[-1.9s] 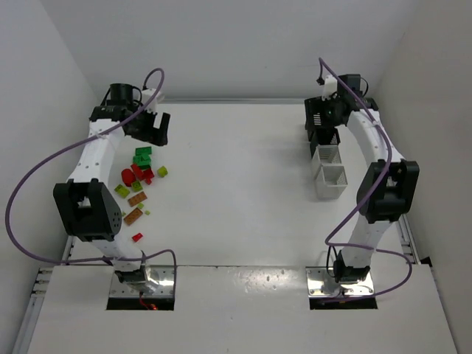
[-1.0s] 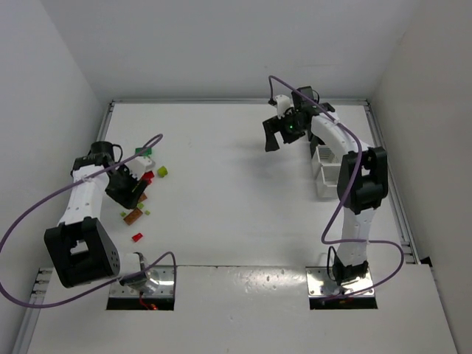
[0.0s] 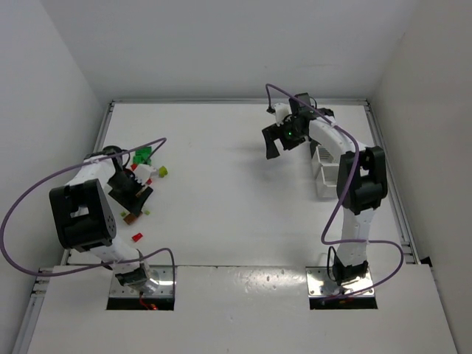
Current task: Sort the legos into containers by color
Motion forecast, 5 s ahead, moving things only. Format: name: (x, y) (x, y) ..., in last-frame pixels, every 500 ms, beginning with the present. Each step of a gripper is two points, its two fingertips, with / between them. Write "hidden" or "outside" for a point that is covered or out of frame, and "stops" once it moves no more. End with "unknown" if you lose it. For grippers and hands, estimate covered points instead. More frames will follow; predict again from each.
brown lego plate: (133, 216) (133, 216) (133, 216) (134, 207) (166, 171) (191, 161) (213, 155) (229, 149) (241, 143) (315, 112) (327, 111)
robot's left gripper: (126, 205)/(139, 216) (131, 211)/(143, 221) (131, 215)/(139, 222) (133, 215)/(139, 219) (162, 167)/(167, 173) (203, 164)/(207, 171) (216, 157)/(221, 163) (216, 152)/(221, 158) (207, 144)/(224, 161) (157, 138)/(181, 147) (135, 154)/(160, 160)
robot's right gripper: (268, 157)/(285, 148) (269, 158)/(287, 148) (270, 158)/(287, 147) (266, 157)/(284, 150) (247, 144)/(258, 144) (224, 145)/(232, 146) (221, 147)/(228, 149) (219, 151)/(222, 151) (235, 145)/(237, 145) (323, 105)/(326, 105) (330, 107)/(333, 107)

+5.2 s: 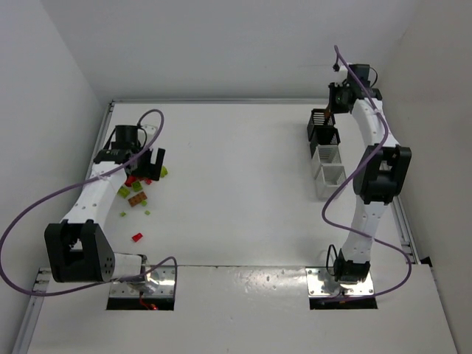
brown lego plate: (137, 198) (137, 198) hidden (137, 198) (137, 200) (141, 203) (164, 185) (200, 159) (221, 154) (228, 146) (229, 145)
tiny lime lego: (123, 214) (123, 214) (123, 214) (125, 224) hidden hidden hidden hidden hidden hidden hidden
tiny lime lego: (144, 203) (144, 203) (144, 203) (144, 203) (146, 202) (152, 202) (156, 203) stops
robot's left gripper: (131, 169)/(157, 175) (128, 191)/(150, 198) (127, 204)/(140, 208) (123, 208)/(137, 213) (125, 200)/(139, 206) (142, 201)/(149, 206) (152, 188)/(157, 193) (201, 159)/(206, 165) (221, 151)/(226, 157) (223, 145)/(228, 151) (223, 143)/(228, 148)
robot's right gripper: (329, 110)/(332, 110) (322, 109)/(332, 108) (315, 107)/(324, 106) (315, 106)/(325, 105) (313, 110)/(323, 109) (313, 109)/(323, 108) (284, 123)/(292, 123) (238, 132)/(241, 135) (224, 136)/(226, 140) (225, 138)/(227, 142) (227, 142)/(228, 143)

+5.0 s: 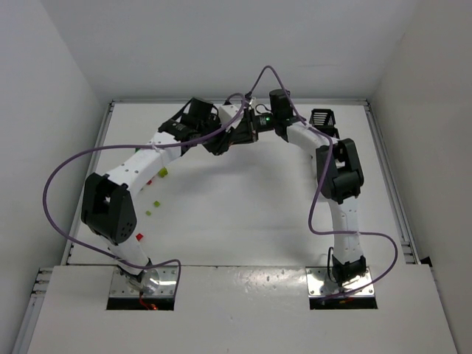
brown lego plate: (229, 145) (265, 125) (320, 100) (328, 110) (328, 118) hidden hidden hidden hidden hidden hidden
robot's left gripper: (223, 143)/(228, 148) (202, 137)/(220, 151) (165, 132)/(189, 141) (145, 139)/(170, 144) (119, 158)/(145, 162) (113, 197)/(134, 206) (124, 215)/(139, 226) (125, 223)/(137, 234) (130, 230)/(140, 240) (131, 233)/(140, 242) (134, 238)/(138, 242)
robot's right gripper: (227, 142)/(228, 143) (258, 124)/(260, 124) (322, 97)/(325, 97) (328, 107)/(331, 107) (322, 114)/(334, 113) (314, 111)/(331, 110) (289, 131)/(303, 128) (283, 143)/(296, 137) (283, 149)/(296, 143) (285, 150)/(298, 144) (286, 151)/(299, 145)

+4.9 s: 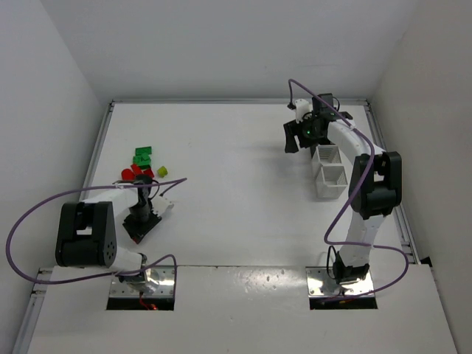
small red lego brick: (137, 239) hidden (188, 158) (214, 149) (226, 144) (225, 144) (226, 144) (228, 145) hidden (282, 122) hidden
robot's left gripper: (133, 237)/(139, 242) (147, 199)/(150, 201) (189, 161)/(191, 163) (225, 146)/(227, 149) (226, 144)/(228, 147) (226, 146)/(228, 149) (227, 145)/(229, 148) (228, 145)/(231, 148) (222, 140)/(234, 158) (193, 132)/(213, 146) (169, 127)/(193, 136)
robot's right gripper: (286, 151)/(299, 144) (275, 133)/(286, 130) (250, 121)/(252, 130) (226, 137)/(226, 146) (226, 143)/(226, 148) (225, 145)/(225, 151) (226, 144)/(226, 151) (226, 143)/(226, 147) (229, 144)/(229, 148) (291, 113)/(293, 116) (323, 126)/(330, 126)

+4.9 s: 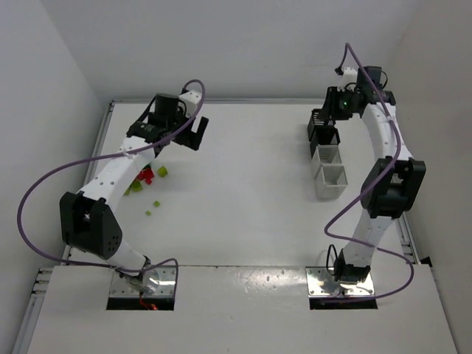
rounded red lego with flower print: hidden (128, 176) (128, 176) (128, 176) (128, 176) (128, 176) (131, 175) (134, 175) (168, 151) (219, 146) (275, 121)
long red lego brick: (137, 172) (137, 172) (137, 172) (137, 172) (138, 172) (139, 172) hidden (147, 168) stops
robot's left gripper: (177, 128)/(200, 139) (157, 128)/(182, 136) (120, 147)/(144, 150) (124, 167)/(140, 168) (121, 175)/(135, 175) (123, 177)/(136, 178) (123, 177)/(139, 177) (132, 180)/(143, 179) (160, 147)/(168, 151) (216, 152)/(220, 157) (275, 127)/(281, 132)
robot's right gripper: (319, 118)/(325, 118) (326, 139)/(333, 138) (323, 132)/(335, 130) (317, 130)/(330, 127) (318, 132)/(330, 129) (318, 132)/(330, 129) (316, 132)/(329, 129) (314, 132)/(326, 129) (284, 134)/(292, 131) (253, 134)/(259, 132) (332, 118)/(348, 120)

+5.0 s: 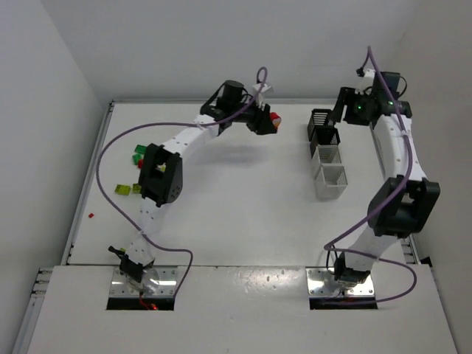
rounded red lego with flower print: (274, 120) (298, 140) (243, 121) (220, 137) (216, 142) (218, 144) (219, 149) (219, 153) (220, 160) (223, 163) (226, 164)
robot's left gripper: (271, 125)/(277, 131) (299, 144)/(304, 148) (243, 120)/(244, 123) (218, 141)/(219, 141) (218, 148)/(219, 146) (220, 149)/(220, 148) (222, 155)/(222, 153) (222, 159)/(222, 156) (221, 166)/(221, 163) (218, 166)/(219, 160) (208, 165)/(209, 159)
robot's right gripper: (329, 117)/(345, 119) (329, 133)/(342, 135) (264, 131)/(267, 134) (232, 128)/(232, 133) (225, 135)/(224, 141) (220, 141)/(220, 148) (220, 144)/(220, 148) (220, 148)/(219, 151) (220, 155)/(221, 159) (223, 159)/(223, 163) (230, 158)/(231, 162)

